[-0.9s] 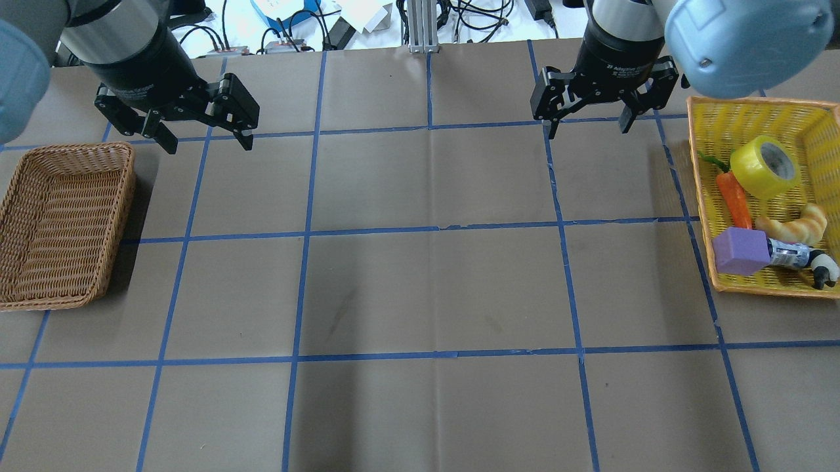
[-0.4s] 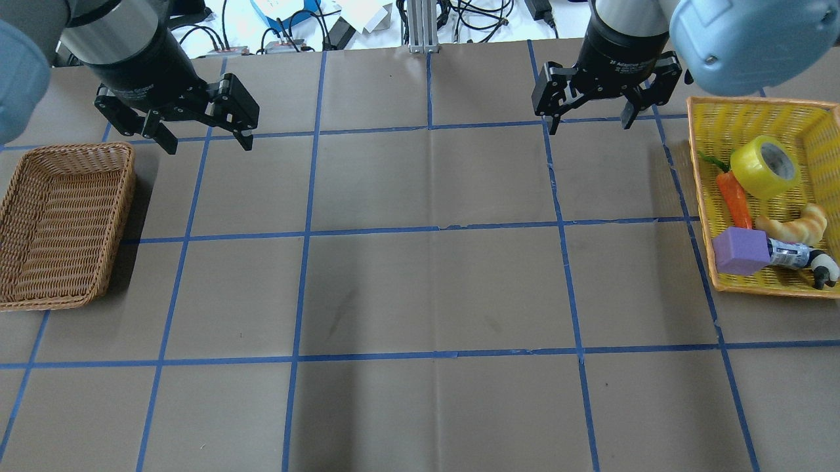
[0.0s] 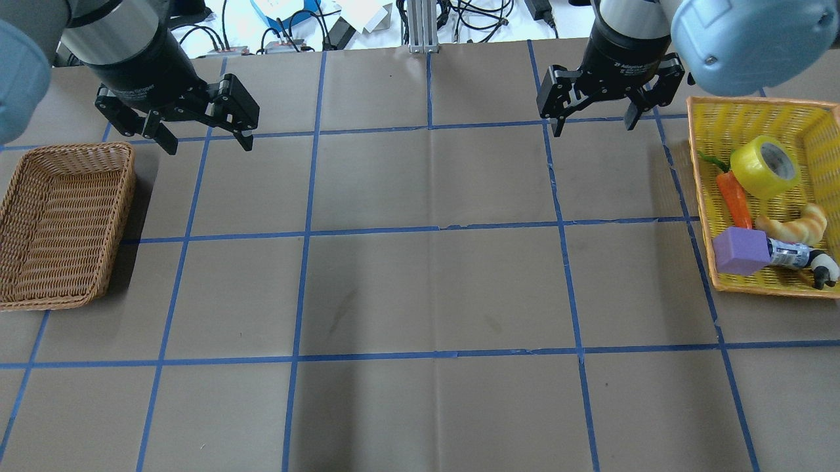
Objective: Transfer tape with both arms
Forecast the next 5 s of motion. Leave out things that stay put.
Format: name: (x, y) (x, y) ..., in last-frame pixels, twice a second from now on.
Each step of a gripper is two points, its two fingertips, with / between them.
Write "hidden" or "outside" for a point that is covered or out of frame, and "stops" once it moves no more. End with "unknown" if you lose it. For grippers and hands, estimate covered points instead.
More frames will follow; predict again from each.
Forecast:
yellow tape roll: (764, 168) (764, 168) (764, 168) (764, 168) (765, 168) (779, 157) (708, 148) (572, 176) (416, 233) hidden (408, 235)
robot's left gripper: (179, 149)/(248, 145) (179, 149)/(248, 145) (179, 149)/(248, 145) (179, 149)/(248, 145) (179, 149)/(248, 145) (179, 148)/(248, 144) (180, 148)/(248, 144) (183, 148)/(250, 144) (184, 149)/(252, 145) (189, 157)/(255, 153) (198, 169)/(263, 164)
robot's right gripper: (559, 130)/(626, 124) (658, 111)/(715, 95) (752, 141)/(795, 124) (747, 163)/(784, 151) (748, 175)/(772, 168) (756, 165)/(765, 163) (703, 140)/(713, 138) (535, 171)/(547, 170) (396, 230)/(410, 231) (368, 230)/(404, 232) (434, 157)/(489, 158)

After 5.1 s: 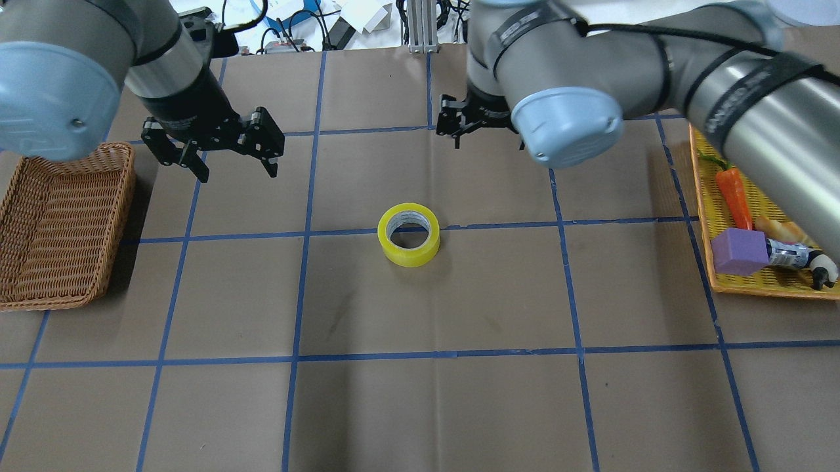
yellow tape roll: (408, 235) (408, 235) (408, 235) (417, 235) (377, 229) (262, 214) (125, 207) (59, 209) (64, 219) stops
robot's left gripper: (213, 177)/(275, 172) (312, 208)/(365, 201) (371, 232)/(418, 228) (382, 239)/(406, 238) (360, 233)/(371, 233) (234, 209)/(245, 209) (86, 204)/(98, 206) (13, 201)/(24, 203) (10, 202)/(35, 205) (27, 164)/(77, 168) (148, 142)/(210, 131)
robot's right gripper: (464, 142)/(523, 144) (547, 138)/(614, 138) (550, 146)/(618, 148) stops

